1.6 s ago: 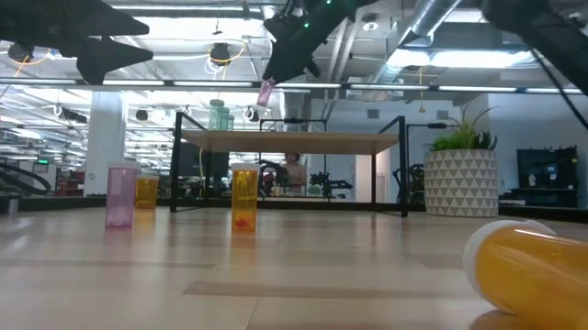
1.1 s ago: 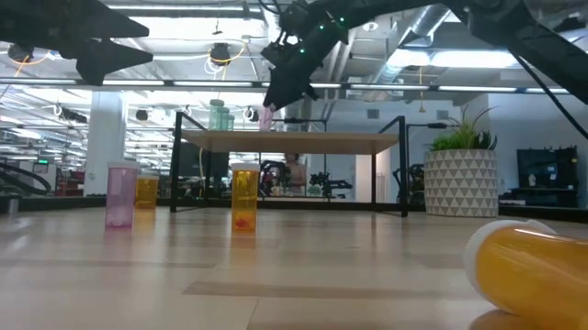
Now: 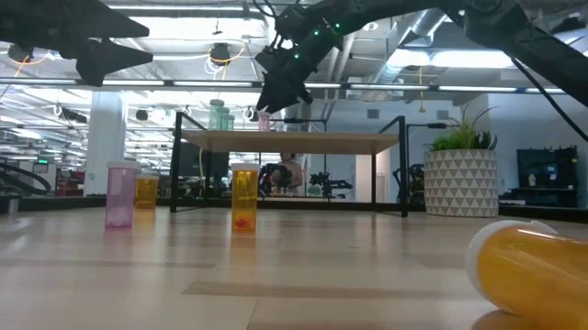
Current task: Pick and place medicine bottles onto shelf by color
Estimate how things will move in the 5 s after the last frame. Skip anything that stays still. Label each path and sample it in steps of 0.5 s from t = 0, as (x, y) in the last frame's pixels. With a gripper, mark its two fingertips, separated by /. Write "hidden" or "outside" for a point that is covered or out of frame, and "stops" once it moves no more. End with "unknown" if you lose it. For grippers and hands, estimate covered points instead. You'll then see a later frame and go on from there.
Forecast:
robot's left gripper: (153, 58)/(149, 35) (153, 59)/(149, 37) (152, 63)/(147, 40) (149, 74)/(144, 52) (150, 74)/(145, 51) (149, 75)/(145, 52) stops
robot's right gripper: (256, 106)/(265, 112) (266, 63)/(275, 71) (265, 95)/(275, 98) (266, 76)/(277, 82) (265, 101)/(277, 106) (273, 115)/(277, 117) (264, 111)/(264, 111) (269, 124)/(269, 124) stops

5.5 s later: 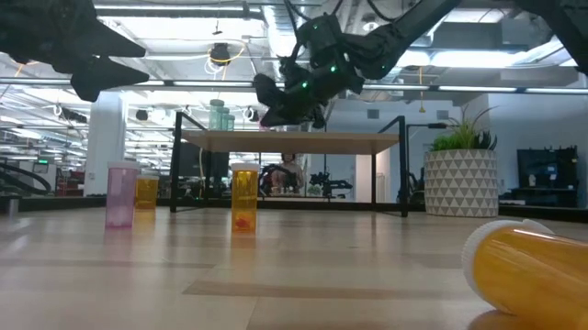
robot's left gripper: (149, 78)/(145, 56) (149, 79)/(145, 58) (148, 79)/(145, 58) (148, 80)/(145, 58) (148, 81)/(145, 60) (146, 77)/(129, 51) (165, 84)/(145, 63) (149, 79)/(149, 78) (119, 127)/(119, 127) (117, 135)/(111, 132) (137, 154)/(116, 148)
robot's right gripper: (262, 123)/(262, 123) (253, 137)/(253, 137) (257, 137)/(257, 137) (261, 138)/(261, 139) (257, 125)/(257, 125) (296, 85)/(296, 85) (350, 64)/(350, 64) (361, 70)/(361, 70) (322, 53)/(322, 53) (312, 67)/(312, 67) (312, 67)/(312, 67)

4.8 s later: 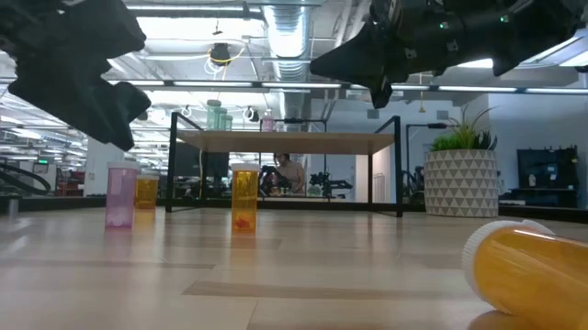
pink medicine bottle: (120, 194) (120, 194) (120, 194) (120, 194) (121, 194) (121, 194) (122, 193) (177, 148) (232, 102) (256, 93) (261, 109)
robot's left gripper: (130, 148)/(112, 142) (139, 155)/(113, 146) (144, 155)/(119, 145) (147, 147)/(122, 138) (143, 170)/(118, 164) (144, 181)/(119, 176) (137, 179)/(121, 177) (186, 120)/(179, 117) (250, 69)/(251, 69) (266, 93)/(267, 92) (263, 112)/(265, 112)
robot's right gripper: (312, 67)/(312, 68) (312, 67)/(312, 67) (312, 67)/(312, 67) (312, 65)/(312, 65) (311, 62)/(311, 62) stops

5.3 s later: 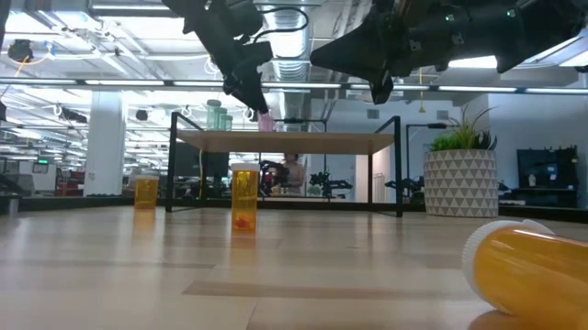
robot's left gripper: (262, 113)/(265, 112) (262, 116)/(265, 115) (263, 115)/(265, 114) (263, 115)/(267, 113) (267, 77)/(272, 73) (232, 19)/(232, 6) (190, 22)/(181, 4) (188, 11)/outside outside stops
robot's right gripper: (313, 58)/(313, 58) (313, 58)/(313, 58) (313, 58)/(313, 58) (312, 57)/(312, 57) (311, 60)/(311, 60) (314, 72)/(314, 72) (317, 59)/(321, 71) (469, 75)/(476, 84) outside outside outside

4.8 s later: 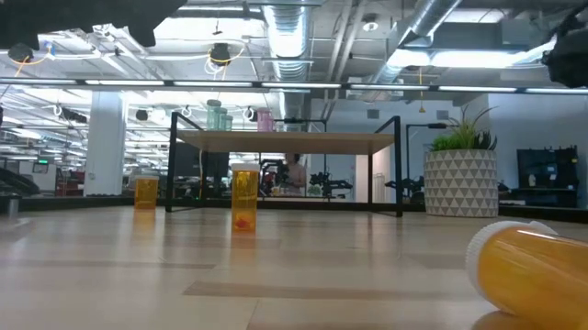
pink medicine bottle: hidden hidden hidden (442, 102) (379, 67) (311, 52) (284, 72) (269, 98) (265, 104) (261, 106) (261, 111)
robot's left gripper: outside outside outside outside outside (188, 6)/outside (189, 11)/outside (190, 15)/(185, 1) stops
robot's right gripper: outside outside outside (525, 124)/(545, 133) (352, 30)/(361, 45) (304, 37)/(312, 48) (277, 61)/(285, 69) (266, 90)/(274, 97) (261, 91)/(270, 99) (257, 93)/(265, 99) (259, 100)/(268, 107)

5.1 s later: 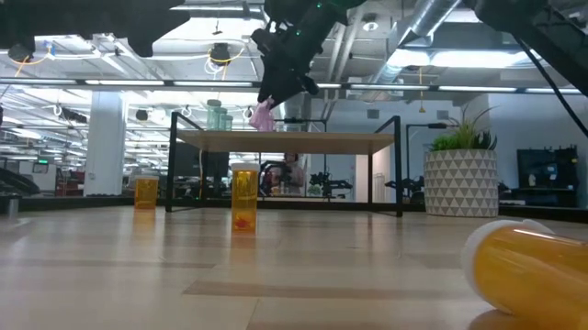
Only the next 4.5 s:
pink medicine bottle: (262, 112) (275, 164) (284, 207) (279, 214) (279, 215) (273, 214) (267, 212) stops
robot's left gripper: (190, 16)/(185, 1) (190, 16)/(185, 2) (191, 22)/(186, 8) (190, 25)/(184, 10) (191, 30)/(186, 15) stops
robot's right gripper: (259, 100)/(268, 107) (258, 100)/(269, 108) (275, 86)/(285, 92) (307, 92)/(318, 94) (292, 126)/(300, 136) (281, 212)/(296, 212) (287, 180)/(298, 178) (286, 190)/(289, 192) (280, 181)/(282, 184) (279, 196)/(282, 198)

